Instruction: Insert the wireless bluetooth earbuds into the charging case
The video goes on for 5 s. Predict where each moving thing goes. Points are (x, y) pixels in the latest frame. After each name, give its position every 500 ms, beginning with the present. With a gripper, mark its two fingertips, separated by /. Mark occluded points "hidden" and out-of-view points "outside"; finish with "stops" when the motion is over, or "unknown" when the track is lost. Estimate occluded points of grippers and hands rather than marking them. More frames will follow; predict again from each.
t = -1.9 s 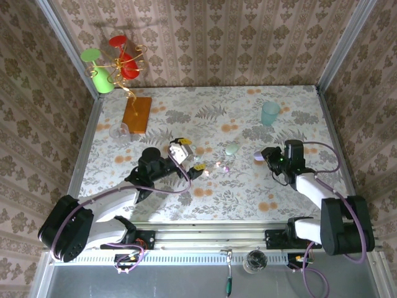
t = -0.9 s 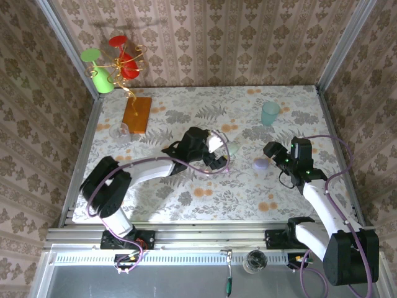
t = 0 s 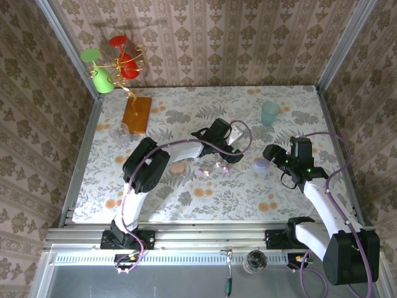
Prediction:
mint green charging case: hidden hidden (233, 151) (231, 152) (230, 153) (228, 153) (228, 153) (230, 148) (231, 132) (221, 132) (220, 131)
robot's left gripper: (227, 141)/(239, 155) (227, 147)/(235, 156) (228, 151)/(233, 156) (225, 150)/(228, 157) (227, 151)/(229, 160) (228, 151)/(230, 159) (228, 151)/(229, 159) (224, 143)/(228, 160) (219, 127)/(225, 147) (222, 126)/(225, 141) (222, 127)/(225, 141)
robot's right gripper: (267, 150)/(281, 160) (268, 150)/(281, 159) (268, 150)/(282, 159) (257, 153)/(269, 161) (238, 149)/(244, 157) (232, 149)/(235, 153) (232, 150)/(234, 153) (237, 143)/(238, 146) (237, 130)/(237, 133) (228, 128)/(227, 131) (227, 127)/(226, 131)

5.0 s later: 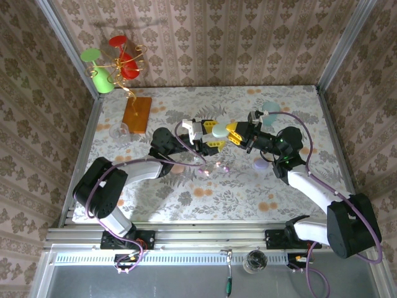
mint green charging case: (220, 131) (220, 131) (219, 132) (218, 133) (214, 140) (214, 144) (209, 140) (203, 134) (196, 128) (191, 127) (186, 126)
robot's left gripper: (222, 127)/(225, 141) (222, 127)/(225, 140) (222, 128)/(224, 138) (222, 130)/(224, 138) (215, 139)/(217, 148) (216, 146)/(217, 154) (217, 147)/(218, 156) (217, 145)/(218, 153) (198, 131)/(201, 137) (183, 125)/(187, 131) (182, 126)/(187, 133)
robot's right gripper: (227, 127)/(226, 131) (226, 128)/(225, 131) (226, 128)/(225, 131) (228, 126)/(228, 134) (224, 140)/(236, 134) (217, 150)/(232, 136) (219, 141)/(236, 129) (224, 142)/(242, 131) (240, 139)/(255, 141) (222, 149)/(231, 155) (202, 155)/(208, 159)

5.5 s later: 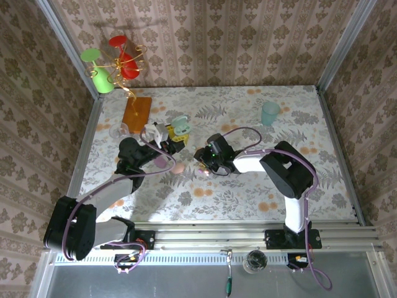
mint green charging case: (181, 125) (181, 125) (181, 126) (183, 129) (191, 138) (199, 143) (204, 148) (209, 151) (209, 151) (198, 145) (197, 145)
mint green earbud: (196, 158) (194, 158) (195, 158) (204, 160) (219, 160) hidden hidden hidden (255, 184) (272, 205) (270, 212)
robot's left gripper: (183, 128)/(187, 134) (182, 128)/(187, 134) (182, 128)/(187, 134) (184, 130)/(188, 136) (192, 141)/(196, 147) (200, 145)/(203, 152) (203, 149)/(206, 156) (210, 155)/(211, 162) (209, 155)/(210, 161) (199, 148)/(201, 154) (197, 147)/(200, 153)
robot's right gripper: (196, 156)/(201, 161) (194, 154)/(198, 157) (195, 154)/(197, 156) (206, 158)/(209, 160) (222, 157)/(226, 158) (225, 156)/(229, 157) (228, 158)/(232, 158) (217, 154)/(221, 153) (215, 155)/(220, 153) (245, 152)/(259, 156) (262, 174)/(277, 181)

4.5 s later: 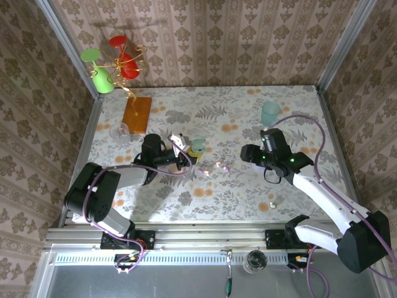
mint green charging case: (198, 145) (197, 145) (197, 144) (197, 144) (196, 143) (195, 141) (194, 140) (194, 140) (189, 137) (183, 133) (182, 133)
robot's left gripper: (199, 148)/(201, 154) (197, 147)/(200, 153) (197, 147)/(200, 153) (198, 147)/(200, 153) (195, 144)/(198, 151) (195, 143)/(198, 150) (194, 142)/(197, 149) (195, 142)/(197, 149) (190, 140)/(193, 146) (184, 136)/(188, 142) (183, 136)/(186, 141)
robot's right gripper: (244, 152)/(258, 155) (262, 173)/(277, 180) (260, 194)/(277, 201) (260, 201)/(277, 208) (258, 198)/(271, 207) (259, 200)/(272, 210) (261, 203)/(273, 212) (261, 203)/(267, 207) (260, 202)/(263, 204) (257, 202)/(261, 202) (234, 191)/(239, 191)

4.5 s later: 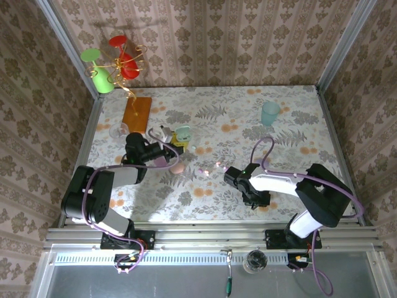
robot's right gripper: (257, 202)/(261, 202) (234, 191)/(238, 191) (229, 186)/(238, 187) (240, 185)/(254, 192) (243, 187)/(253, 192) (240, 185)/(249, 190) (236, 180)/(244, 183) (238, 176)/(249, 178) (236, 184)/(244, 180) (237, 187)/(244, 184) (241, 189)/(246, 186)

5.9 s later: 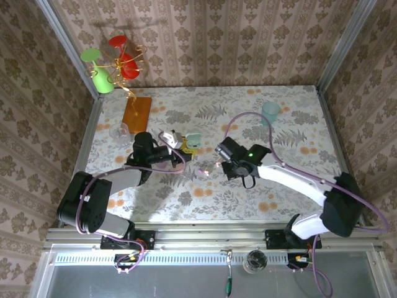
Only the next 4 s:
mint green charging case: (194, 141) (207, 150) (208, 154) (208, 155) (208, 154) (208, 153) (207, 152) (202, 146) (196, 141)
mint green earbud: hidden (216, 158) (213, 159) (210, 159) (209, 159) (219, 173) (231, 188) (238, 188) (244, 189)
robot's left gripper: (194, 143)/(197, 150) (207, 153)/(207, 160) (208, 157)/(208, 164) (209, 158)/(209, 165) (209, 157)/(209, 164) (209, 156)/(209, 163) (207, 152)/(208, 160) (196, 141)/(198, 148) (193, 140)/(195, 147)
robot's right gripper: (232, 169)/(235, 168) (218, 156)/(220, 155) (213, 157)/(215, 156) (212, 157)/(214, 156) (210, 157)/(214, 156) (211, 155)/(216, 154) (213, 155)/(217, 154) (225, 150)/(235, 148) (250, 177)/(256, 179)

